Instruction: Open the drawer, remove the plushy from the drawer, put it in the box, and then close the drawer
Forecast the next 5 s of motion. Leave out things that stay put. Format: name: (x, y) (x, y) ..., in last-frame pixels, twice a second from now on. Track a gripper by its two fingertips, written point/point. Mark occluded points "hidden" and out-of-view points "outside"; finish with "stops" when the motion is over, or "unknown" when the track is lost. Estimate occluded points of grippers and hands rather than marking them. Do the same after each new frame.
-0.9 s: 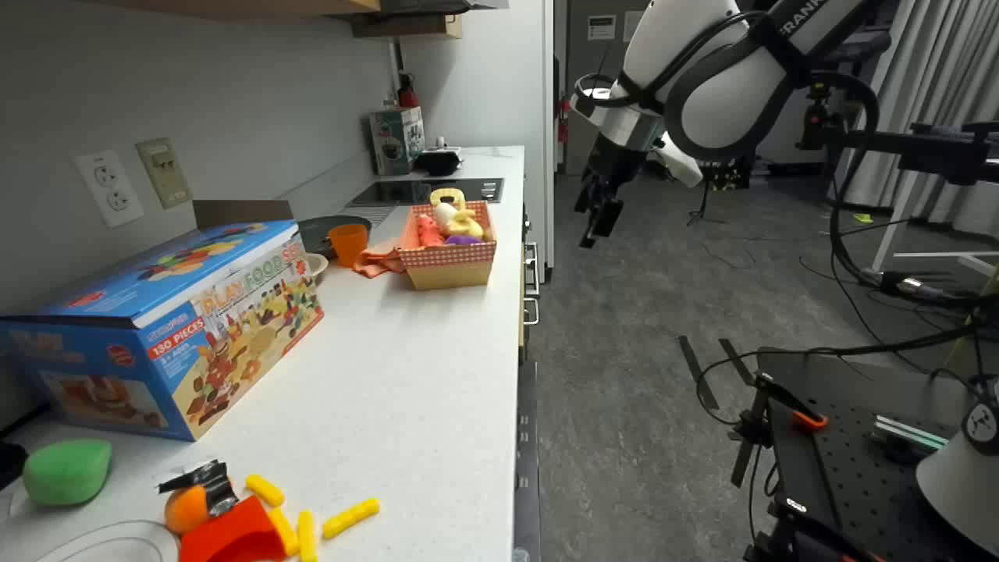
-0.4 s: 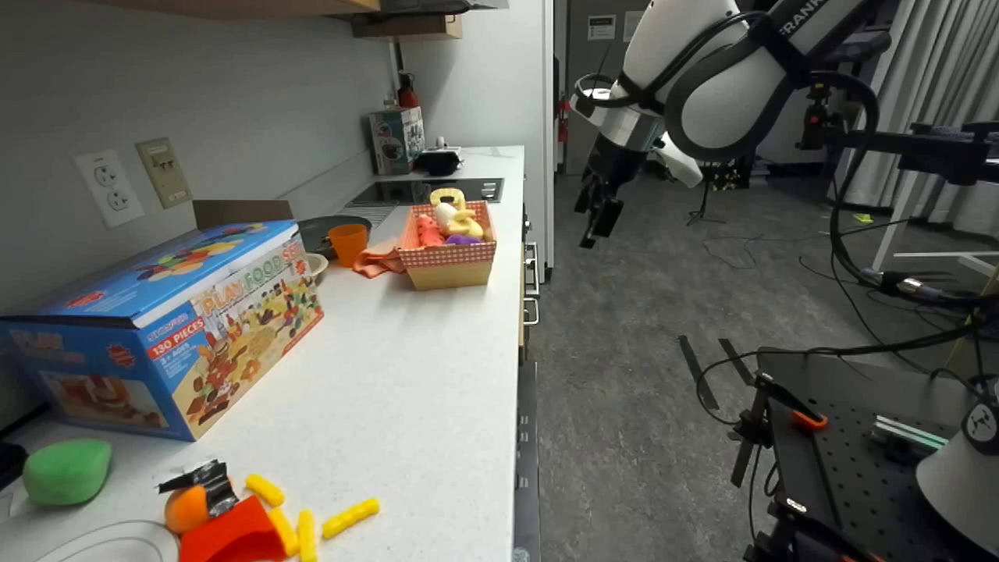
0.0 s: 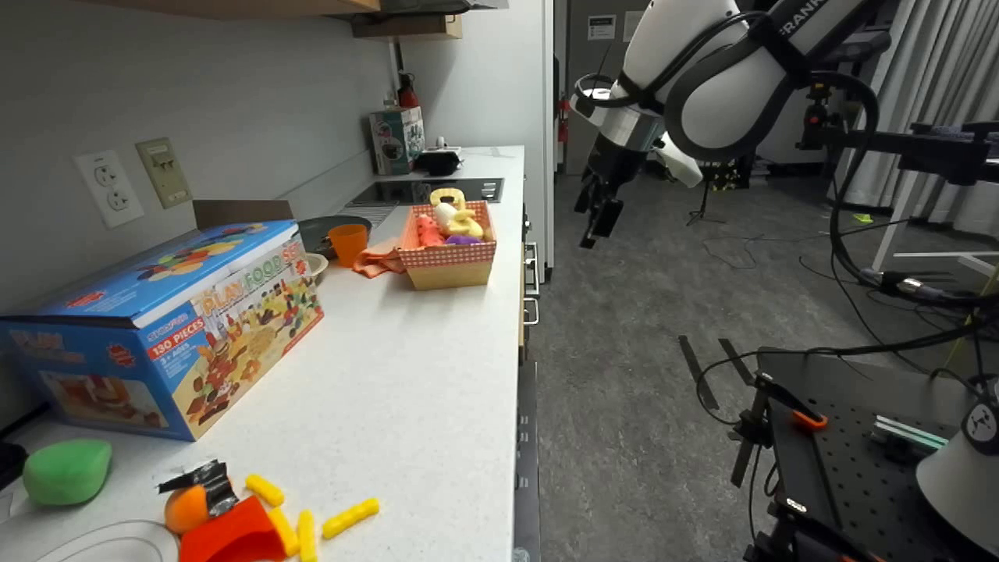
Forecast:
gripper: (578, 211)/(584, 244) (578, 211)/(584, 244) (581, 211)/(586, 243) (590, 231)/(580, 253) (585, 255)/(566, 274) (593, 267)/(571, 284) (600, 305)/(571, 311) (582, 304)/(553, 303) (570, 305)/(541, 303) (565, 302)/(536, 298) (562, 313)/(533, 307)

